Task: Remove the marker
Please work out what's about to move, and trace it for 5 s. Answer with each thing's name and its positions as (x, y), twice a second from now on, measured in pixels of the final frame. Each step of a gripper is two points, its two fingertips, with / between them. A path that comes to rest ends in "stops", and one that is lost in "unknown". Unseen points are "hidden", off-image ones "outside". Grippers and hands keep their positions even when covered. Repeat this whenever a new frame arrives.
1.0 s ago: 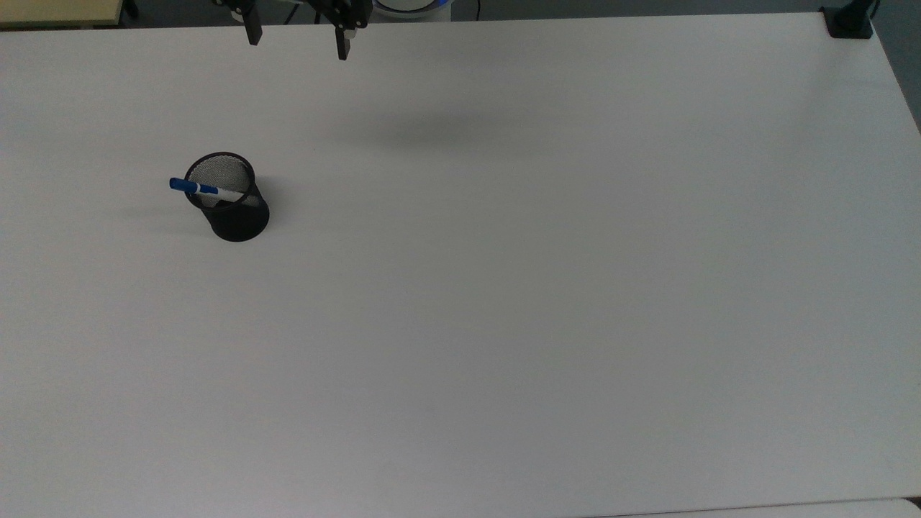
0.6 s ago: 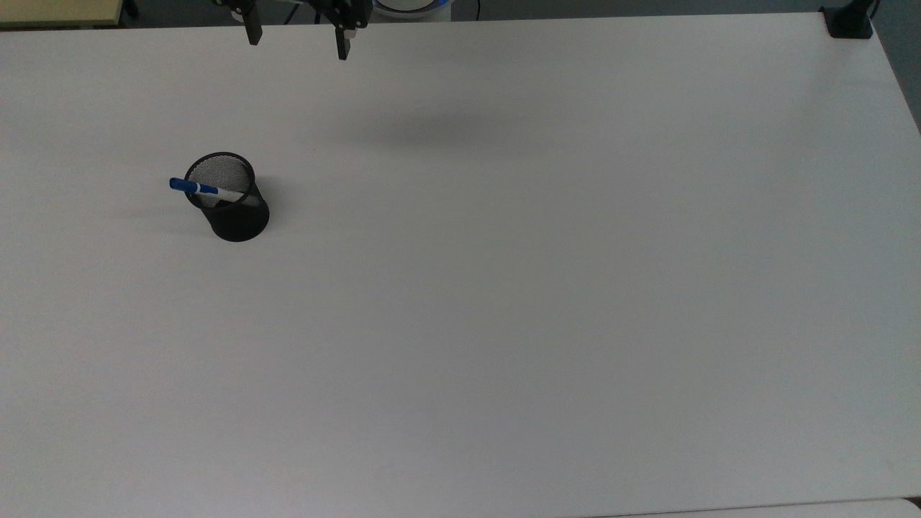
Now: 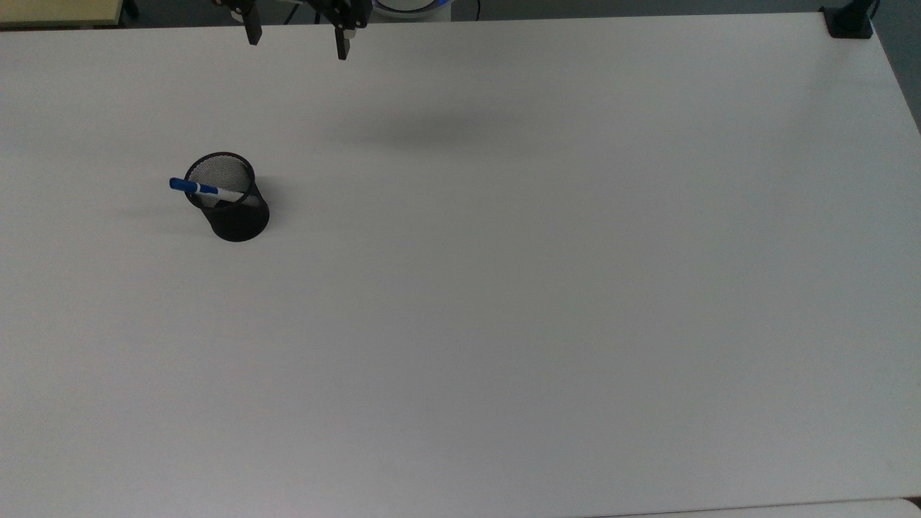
blue and white marker: (214, 191) (214, 191) (214, 191) (214, 191) (214, 191) (215, 191) (215, 190) (208, 182) (176, 139) (286, 112) (351, 147)
gripper: (259, 41)/(340, 54) (230, 36)/(311, 43) (182, 64)/(259, 76) (155, 94)/(215, 127) (170, 137)/(209, 175) (166, 168)/(188, 197) (175, 186)/(181, 194) (164, 181)/(170, 189) (123, 122)/(130, 131) (256, 116)/(270, 121) (341, 175)/(354, 176)

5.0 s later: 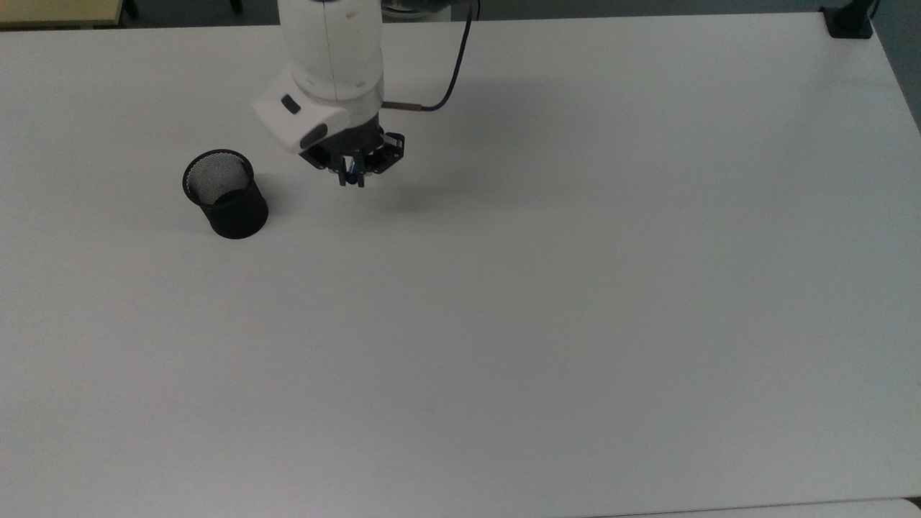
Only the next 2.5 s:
blue and white marker: (355, 150) (379, 186) (387, 207) stops
gripper: (344, 179)/(357, 180) (373, 222)/(385, 223) (360, 228)/(402, 228) (333, 197)/(401, 204) (307, 73)/(384, 87) (280, 8)/(358, 23)

